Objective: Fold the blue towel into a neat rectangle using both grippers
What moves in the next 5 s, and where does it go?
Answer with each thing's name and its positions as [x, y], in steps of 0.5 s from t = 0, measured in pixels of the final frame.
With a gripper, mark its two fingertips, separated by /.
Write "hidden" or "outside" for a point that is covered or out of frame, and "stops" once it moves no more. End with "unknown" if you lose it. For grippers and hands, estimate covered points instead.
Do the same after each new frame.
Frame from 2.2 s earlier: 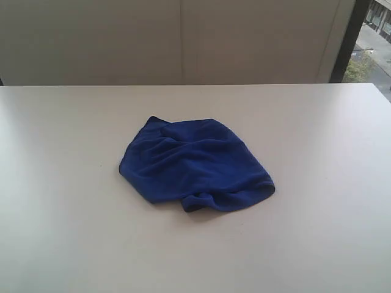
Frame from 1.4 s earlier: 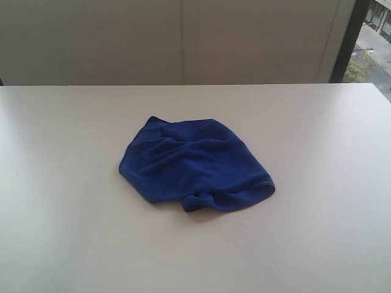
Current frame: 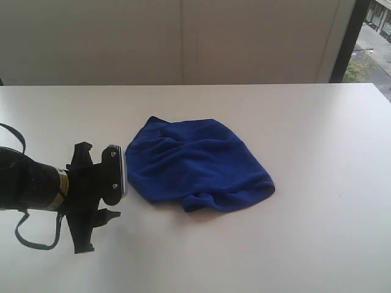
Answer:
blue towel: [195, 165] [195, 165] [195, 165] [198, 164] [202, 164] [187, 152] [166, 137] [146, 123] [119, 115] [108, 124] [113, 135]
robot's left gripper: [118, 187]/[120, 221] [144, 181]/[150, 212] [155, 182]/[164, 212] [153, 196]/[153, 200] [154, 134]/[155, 138] [140, 85]/[141, 89] [119, 42]/[120, 48] outside outside outside outside
robot's right gripper: outside outside outside outside outside outside outside outside outside [346, 143]/[346, 143] [250, 186]/[242, 165]

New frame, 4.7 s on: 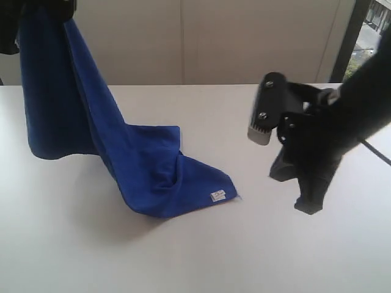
blue towel: [110, 134] [115, 136] [117, 137] [116, 138] [116, 138] [117, 138] [117, 139] [118, 139] [118, 140] [118, 142] [106, 140]
robot's left gripper: outside outside outside outside outside outside/[40, 1] outside/[43, 4] [43, 0]/[44, 6] [43, 0]/[44, 6] [39, 5]/[40, 10] [9, 11]/[10, 16]
robot's right gripper: [273, 176]/[273, 176] [243, 188]/[233, 165] [224, 205]/[213, 187] [217, 198]/[215, 194] [217, 190]/[217, 190] [223, 170]/[223, 170] [221, 169]/[221, 169] [217, 194]/[211, 178] [217, 198]/[211, 183] [219, 198]/[219, 197] [244, 144]/[244, 143]

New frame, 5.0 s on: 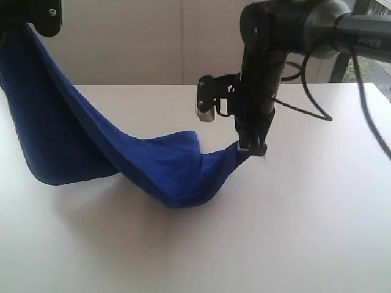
blue towel: [103, 140] [156, 142] [175, 153] [193, 182] [195, 210] [183, 212] [184, 206] [184, 200] [185, 189] [181, 185] [178, 185]
robot's left gripper: [12, 10]/[13, 16] outside outside outside outside outside [30, 107]/[30, 112] [51, 126]/[52, 129] [57, 128]/[58, 131] [62, 128]/[64, 134] [57, 94]/[65, 111]
robot's right gripper: [242, 149]/[242, 148] [291, 43]/[291, 41] [333, 37]/[333, 35] [384, 71]/[384, 69] outside outside [357, 119]/[358, 118] [331, 128]/[331, 127] [330, 135]/[330, 134] [318, 133]/[334, 119] [335, 111]/[360, 93]

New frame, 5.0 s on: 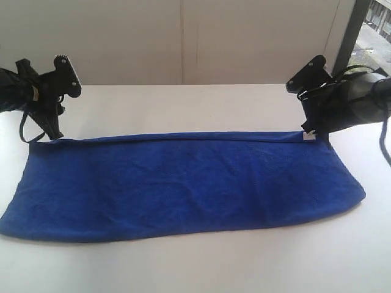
blue towel: [178, 185] [178, 185] [178, 185] [181, 194] [185, 211] [188, 221] [188, 221] [189, 220] [189, 218] stops
robot's left gripper: [57, 94]/[65, 111] [53, 143]/[55, 144] [63, 219]/[65, 220] [56, 234]/[58, 235] [45, 242]/[46, 244] [41, 214]/[42, 216] [61, 178]/[62, 179] [69, 205]/[70, 207] [68, 213]/[70, 214] stops
robot's right gripper: [335, 111]/[360, 93] [318, 139]/[319, 138] [318, 203]/[318, 203] [323, 220]/[324, 220] [348, 270]/[348, 270] [342, 219]/[342, 219] [338, 185]/[338, 185] [318, 173]/[318, 173] [320, 158]/[320, 158] [317, 150]/[317, 150] [306, 168]/[306, 168]

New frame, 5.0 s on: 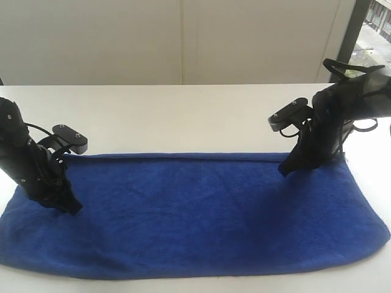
blue towel: [189, 216] [189, 215] [188, 214] [189, 211] [189, 210] stops
robot's left gripper: [68, 213]/[70, 214] [68, 213]/[70, 214] [68, 213]/[70, 214] [68, 213]/[70, 214] [69, 213]/[70, 214] [69, 213]/[70, 214] [68, 198]/[69, 200] [42, 156]/[43, 157] [48, 153]/[50, 154] [46, 147]/[48, 148] [87, 126]/[89, 127]
robot's right gripper: [306, 168]/[306, 168] [304, 160]/[304, 160] [307, 153]/[307, 153] [320, 144]/[320, 144] [316, 153]/[316, 153] [317, 145]/[317, 145] [330, 114]/[330, 114] [293, 166]/[293, 166] [299, 216]/[300, 216] [300, 221]/[300, 221] [340, 177]/[340, 177]

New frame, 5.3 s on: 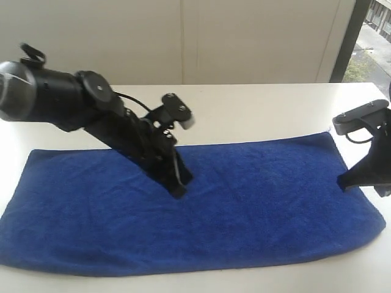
blue towel: [189, 208] [183, 206] [179, 205] stops
robot's left gripper: [189, 178]/[190, 179] [237, 212]/[238, 214] [237, 215]/[239, 217] stops
robot's right gripper: [377, 193]/[377, 193] [384, 221]/[384, 221] [349, 209]/[349, 209] [351, 195]/[351, 195] [360, 215]/[360, 215] [329, 187]/[329, 187] [320, 174]/[332, 174] [302, 176]/[325, 182] [306, 181]/[320, 185] [318, 189]/[319, 189] [347, 200]/[349, 200]

